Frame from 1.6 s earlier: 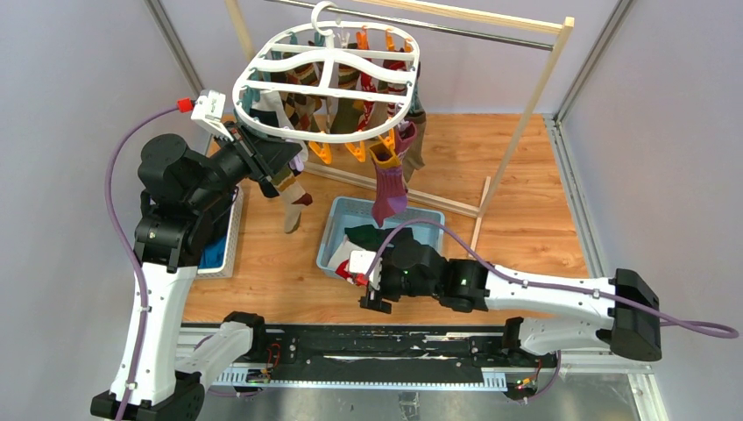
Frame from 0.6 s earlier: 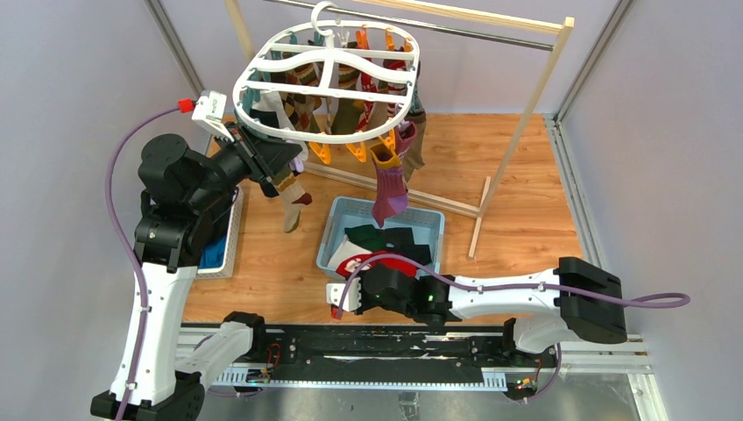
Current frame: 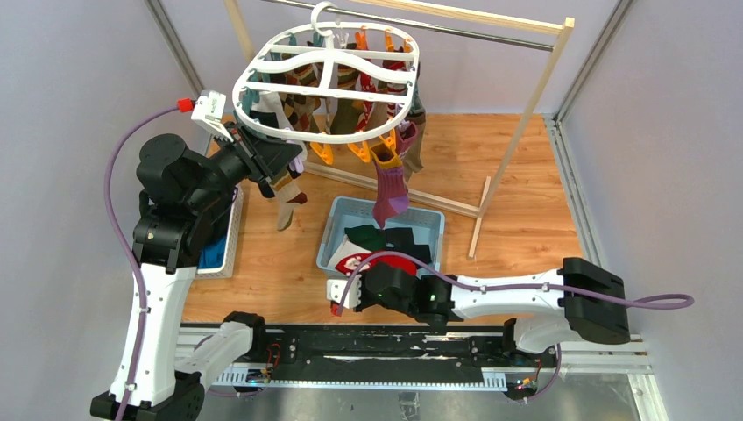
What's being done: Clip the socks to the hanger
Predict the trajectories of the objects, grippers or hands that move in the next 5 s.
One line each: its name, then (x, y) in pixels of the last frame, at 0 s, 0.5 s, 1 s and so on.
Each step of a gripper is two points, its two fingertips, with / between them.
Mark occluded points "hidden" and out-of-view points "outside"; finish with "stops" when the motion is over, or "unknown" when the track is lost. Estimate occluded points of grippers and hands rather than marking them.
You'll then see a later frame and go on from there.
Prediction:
red sock with white pompom: (385, 263) (367, 232) (342, 226) (319, 224) (310, 207) (308, 204) (311, 202) (313, 201) (317, 198) stops
robot's left gripper: (296, 144)/(299, 145) (296, 145)/(299, 145) (298, 147)/(302, 147) (303, 149)/(306, 150) (306, 149)/(308, 150) (307, 150)/(309, 151) (308, 151)/(310, 152) (307, 150)/(310, 152) (307, 150)/(309, 151) (299, 149)/(316, 160) (300, 179)/(320, 195)
robot's right gripper: (353, 274)/(353, 273) (356, 219)/(356, 217) (345, 214)/(345, 213) (321, 209)/(322, 208) (317, 189)/(317, 188) (319, 181)/(319, 180) (321, 179)/(322, 178) (323, 180)/(323, 179) (325, 174)/(325, 174) stops

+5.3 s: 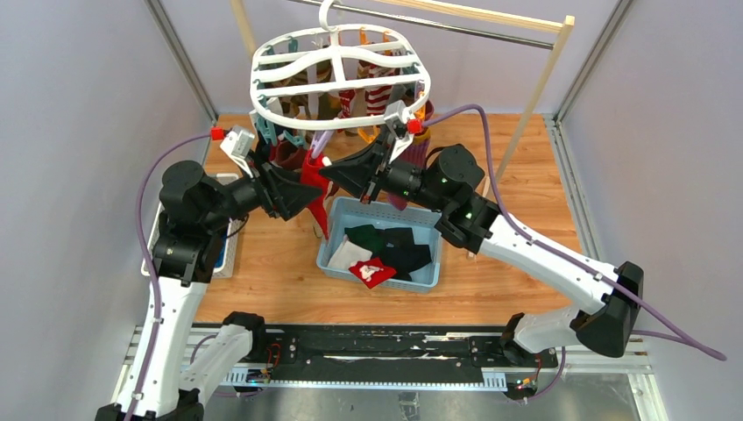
white round clip hanger: (340, 79) (337, 78) (332, 79) (329, 79) stops
red sock with white pompom: (316, 190) (308, 187) (305, 187) (302, 187) (300, 187) (297, 187) (296, 190) (295, 189) (310, 173) (301, 178) (297, 177)
robot's left gripper: (307, 178)/(321, 188) (308, 186)/(309, 187) (306, 187)/(307, 188) (305, 189)/(306, 190) (304, 189)/(305, 190) (303, 189)/(304, 190) (300, 190)/(302, 191) (299, 190)/(300, 191) (253, 175)/(286, 184) (283, 150)/(306, 164) (300, 135)/(316, 143)
robot's right gripper: (320, 168)/(321, 167) (359, 169)/(370, 156) (355, 164)/(372, 148) (341, 147)/(359, 132) (333, 146)/(355, 136) (329, 149)/(351, 141) (323, 141)/(339, 133) (319, 145)/(323, 142) (322, 142)/(327, 140) (319, 140)/(323, 137) (308, 146)/(313, 143)

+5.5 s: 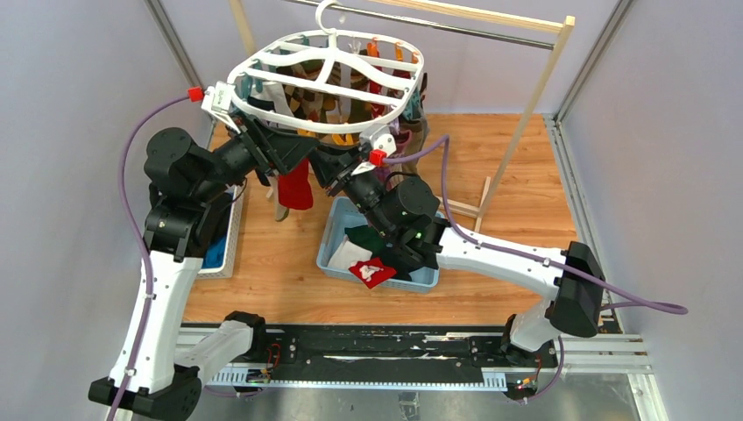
robot's right gripper: (303, 146)/(307, 143) (297, 152)/(312, 141) (344, 207)/(369, 181) (366, 299)/(373, 266) (371, 299)/(371, 274) (354, 280)/(359, 264) (357, 262)/(358, 261) (366, 243)/(367, 242) (358, 250)/(358, 249) (366, 246)/(367, 246) (353, 243)/(371, 231)

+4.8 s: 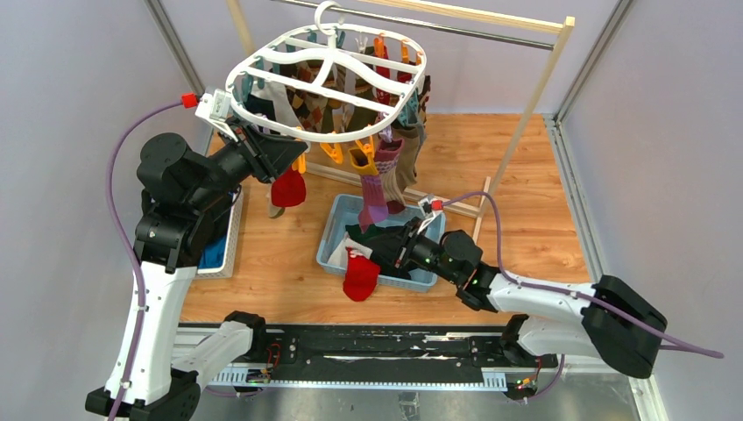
red Santa sock: (360, 276) (359, 277) (359, 277) (359, 277) (356, 270) (353, 264) (345, 267) stops
robot's right gripper: (367, 240)/(370, 238) (341, 249)/(365, 232) (367, 250)/(396, 249) (355, 260)/(376, 268) (354, 253)/(356, 254) (343, 239)/(350, 246) (342, 232)/(346, 241) (335, 234)/(340, 242) (332, 237)/(346, 245) (327, 244)/(338, 254) (327, 244)/(330, 249)

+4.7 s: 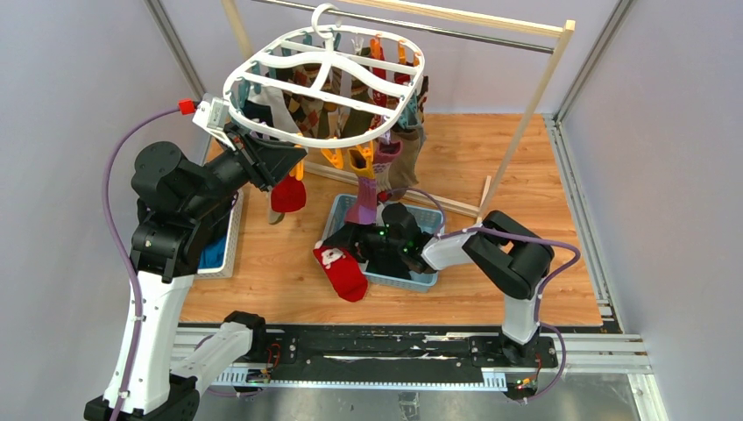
red Santa sock: (340, 271) (341, 269) (347, 273) (337, 256) (323, 236) (319, 220) (318, 218) (318, 216) (319, 213) (320, 209) (321, 204)
robot's left gripper: (300, 147)/(304, 149) (300, 147)/(304, 149) (301, 148)/(305, 150) (312, 151)/(314, 152) stops
robot's right gripper: (324, 244)/(332, 253) (328, 245)/(329, 247) (330, 253)/(330, 253) (327, 241)/(327, 241) (314, 215)/(314, 214) (316, 200)/(316, 200) (316, 191)/(315, 190) (315, 186)/(315, 186) (316, 184)/(316, 184) (318, 179)/(318, 179) (320, 174)/(319, 173)

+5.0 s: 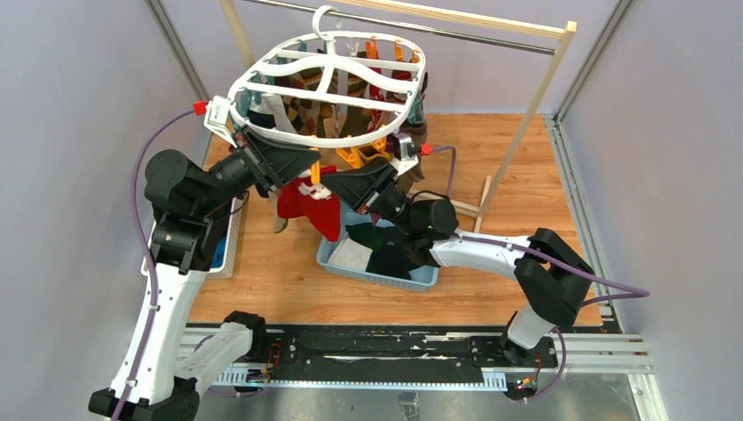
red sock with white pompom: (291, 187) (301, 188) (299, 177) (298, 172) (296, 174) (298, 177) (302, 180) (304, 180) (304, 179) (309, 172) (293, 158)
red Santa sock: (322, 204) (314, 209) (319, 201) (324, 196) (313, 192) (309, 189) (307, 193) (308, 193) (304, 192) (325, 159) (326, 153)
robot's left gripper: (317, 151)/(319, 152) (311, 149)/(320, 157) (300, 182)/(316, 197) (310, 191)/(318, 196) (300, 184)/(301, 185) (297, 184)/(298, 184) (295, 186)/(295, 186) (293, 186)/(294, 186) (292, 186)/(293, 186) (276, 179)/(293, 187) (266, 168)/(287, 180)
robot's right gripper: (320, 174)/(319, 174) (320, 170)/(320, 169) (321, 168)/(320, 167) (318, 171)/(317, 170) (333, 186)/(329, 178) (367, 186)/(376, 173) (363, 164)/(379, 152) (360, 154)/(376, 142) (365, 150)/(368, 145) (362, 149)/(364, 147) (333, 154)/(336, 150)

